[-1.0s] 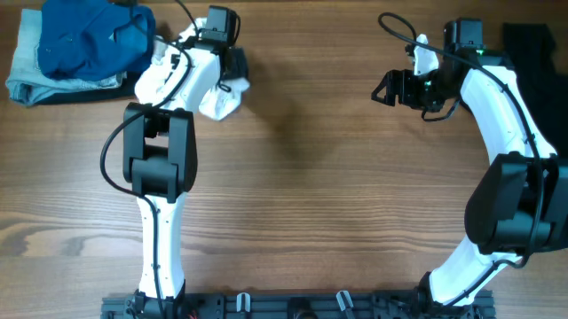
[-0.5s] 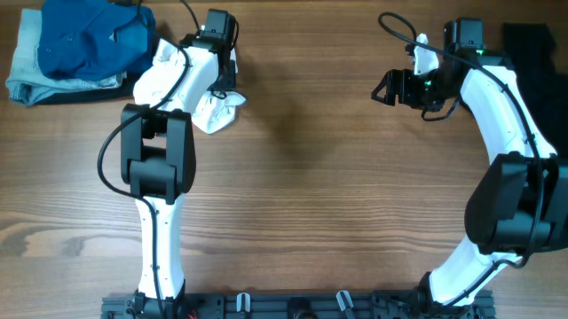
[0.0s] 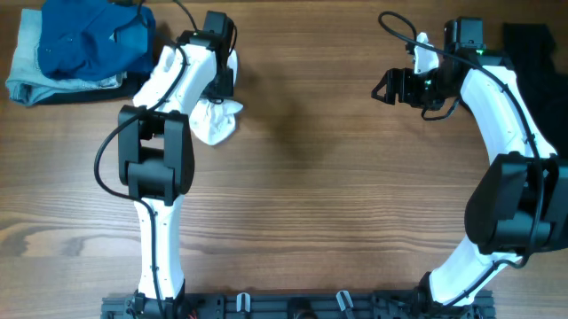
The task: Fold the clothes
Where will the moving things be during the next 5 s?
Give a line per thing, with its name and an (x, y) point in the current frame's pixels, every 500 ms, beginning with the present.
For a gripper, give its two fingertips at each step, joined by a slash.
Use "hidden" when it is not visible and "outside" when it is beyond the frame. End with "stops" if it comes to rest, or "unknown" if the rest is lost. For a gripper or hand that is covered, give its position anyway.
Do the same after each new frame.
white shirt with black print: (193, 90) (198, 85) hidden hidden (65, 20) (90, 29) (98, 36) (99, 40) stops
robot's left gripper: (210, 97)/(211, 97) (199, 69)/(200, 69) outside outside (80, 20)/(82, 21) (106, 25)/(149, 26) outside (72, 54)/(109, 41) (29, 23)/(76, 7) outside outside
robot's right gripper: (374, 94)/(402, 99) (374, 94)/(402, 98) (374, 94)/(402, 99) (374, 96)/(402, 101) (374, 95)/(402, 102) (374, 93)/(402, 100) (374, 92)/(402, 99) (368, 92)/(395, 99) (398, 42)/(442, 42) (462, 22)/(534, 11) (456, 41)/(526, 32)

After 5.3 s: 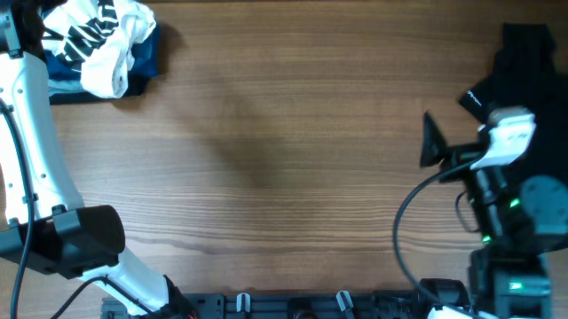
robot's left gripper: outside outside outside outside outside (44, 60)/(99, 38) (124, 160)/(169, 152) (138, 169)/(184, 167) stops
robot's right gripper: (427, 113)/(487, 104) (393, 167)/(442, 155) (389, 170)/(437, 158) stops

